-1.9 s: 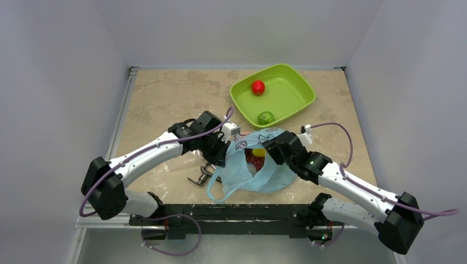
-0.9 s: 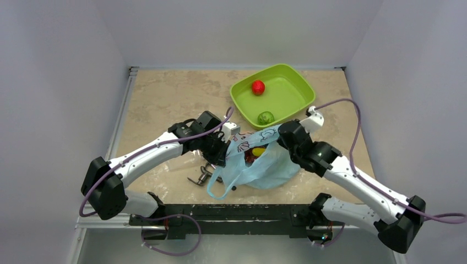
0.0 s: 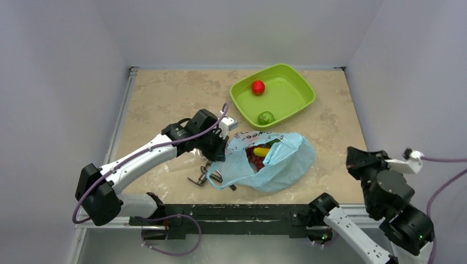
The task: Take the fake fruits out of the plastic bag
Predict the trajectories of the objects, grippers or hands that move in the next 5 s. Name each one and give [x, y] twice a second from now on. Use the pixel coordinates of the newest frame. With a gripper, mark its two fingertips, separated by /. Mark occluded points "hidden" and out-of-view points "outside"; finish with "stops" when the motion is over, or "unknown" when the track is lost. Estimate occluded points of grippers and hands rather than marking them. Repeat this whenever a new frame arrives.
yellow banana: [263, 152] hidden hidden hidden hidden hidden hidden hidden [245, 137] [249, 115] [264, 100]
robot's right gripper: [348, 145]/[348, 146] [251, 146]/[257, 143] [250, 170]/[250, 170] [249, 173]/[250, 172] [251, 155]/[262, 153] [249, 152]/[260, 149] [255, 148]/[255, 148] [251, 143]/[252, 143] [241, 134]/[242, 133] [248, 92]/[248, 92] [266, 89]/[266, 89]

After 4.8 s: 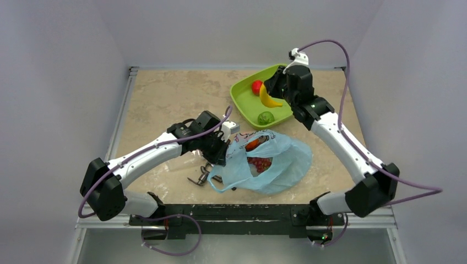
light blue plastic bag: [264, 162] [265, 163] [264, 164] [260, 166] [257, 168] [254, 167] stops
yellow banana: [268, 98] [255, 104] [260, 97] stops
bumpy round green fruit: [266, 117] [256, 115] [260, 114] stops
robot's left gripper: [225, 165]/[225, 165] [220, 161]/[232, 171] [214, 180]/[227, 190] [218, 188]/[218, 188] [206, 189]/[206, 189] [195, 178]/[195, 178] [192, 178]/[192, 178] [192, 180]/[192, 180] [195, 180]/[195, 180] stops
robot's right gripper: [267, 83]/[267, 83] [255, 93]/[267, 96] [238, 110]/[254, 105] [240, 169]/[247, 166] [246, 182]/[251, 181] [242, 168]/[252, 166] [245, 159]/[247, 159] [238, 157]/[246, 156] [230, 164]/[246, 158] [233, 154]/[246, 150] [239, 166]/[250, 161]

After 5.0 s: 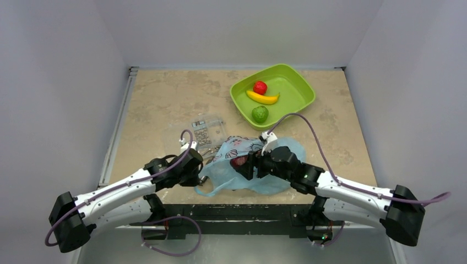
light blue plastic bag: [253, 166] [255, 166] [255, 166] [255, 166] [257, 165] [259, 163] [259, 163] [259, 163] [258, 162] [256, 159] [258, 158]
dark red fruit: [239, 163] [243, 167] [243, 168] [240, 162] [227, 138] hidden [254, 110] stops
bunch of red grapes: hidden hidden hidden hidden [258, 166] [258, 166] [258, 166] [258, 166] [257, 163] [254, 158] [254, 154]
bumpy round green fruit: [260, 114] [260, 114] [260, 114] [260, 114] [260, 114] [260, 114] [271, 114] hidden [285, 104] stops
robot's left gripper: [199, 181]/[199, 181] [202, 182]/[202, 182] [202, 182]/[202, 182] [202, 182]/[202, 182] [207, 180]/[207, 180] [210, 183]/[210, 183] [212, 183]/[212, 183] [212, 182]/[212, 182] [212, 181]/[212, 181] [214, 176]/[214, 176] [211, 173]/[211, 173]
robot's right gripper: [238, 169]/[249, 163] [239, 169]/[256, 161] [238, 171]/[253, 162] [240, 167]/[250, 161] [228, 129]/[238, 125] [242, 95]/[254, 94] [247, 104]/[266, 100] [261, 126]/[284, 123] [260, 162]/[275, 160] [263, 148]/[271, 150] [311, 114]/[311, 114]

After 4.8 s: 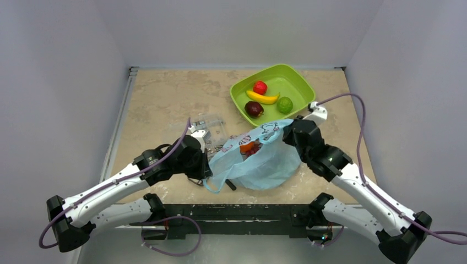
light blue plastic bag: [257, 157] [260, 160] [259, 160] [261, 159] [266, 155] [271, 160] [268, 163] [265, 163] [263, 162] stops
orange fruit: [247, 148] [244, 143] [244, 143] [251, 153] [256, 158] hidden [253, 158] [254, 158] [253, 158] [252, 158] [256, 155]
bunch of red grapes: [254, 151] [255, 161] [255, 161] [258, 157] [266, 153] hidden hidden hidden hidden hidden hidden
green and orange mango: hidden hidden hidden [277, 150] [283, 146] [287, 147] [286, 148] hidden hidden [279, 147] hidden
robot's left gripper: [212, 174]/[212, 174] [212, 174]/[212, 174] [214, 175]/[214, 175] [209, 171]/[209, 171] [209, 171]/[209, 171] [217, 175]/[228, 179] [214, 184]/[226, 188] [220, 184]/[220, 184] [218, 187]/[218, 187] stops
robot's right gripper: [285, 127]/[285, 127] [311, 122]/[315, 124] [250, 148]/[253, 145] [268, 152]/[268, 152] [295, 134]/[301, 137] [249, 173]/[258, 171] [231, 178]/[240, 176] [259, 163]/[268, 164] [248, 155]/[262, 157] [244, 156]/[254, 157] [256, 154]/[261, 155]

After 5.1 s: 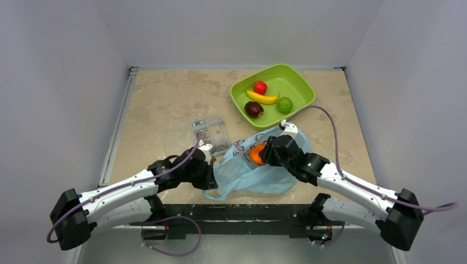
dark red fruit: [254, 109] [254, 109] [254, 109] [264, 111] stops
orange fruit: [258, 153] [259, 144] [256, 97] hidden [252, 102] stops
robot's left gripper: [218, 187]/[218, 187] [214, 184]/[221, 186] [198, 153]/[218, 162] [230, 130]/[246, 140] [230, 142]/[240, 151] [240, 153]/[241, 153] stops
robot's right gripper: [261, 153]/[267, 154] [264, 144]/[269, 144] [260, 85]/[267, 86] [248, 95]/[254, 95] [245, 93]/[264, 93] [279, 116]/[295, 116] [256, 170]/[261, 169] [258, 191]/[262, 191] [253, 168]/[262, 170] [258, 159]/[275, 162] [256, 160]/[273, 161]

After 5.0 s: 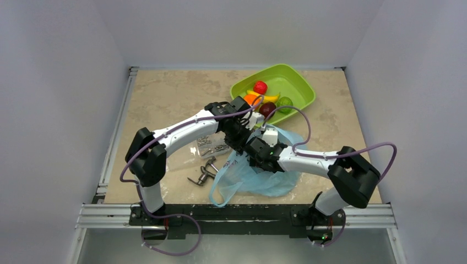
bunch of red grapes: hidden [259, 158] [267, 147] [283, 112] [293, 94] [278, 91] stops
robot's right gripper: [256, 160]/[272, 161] [261, 153]/[261, 153] [268, 143]/[268, 143] [283, 110]/[283, 110] [294, 83]/[294, 83] [274, 82]/[284, 85] [279, 90]/[296, 96] [284, 122]/[303, 127] [265, 160]/[286, 161] [254, 153]/[273, 149] [266, 154]/[277, 159]

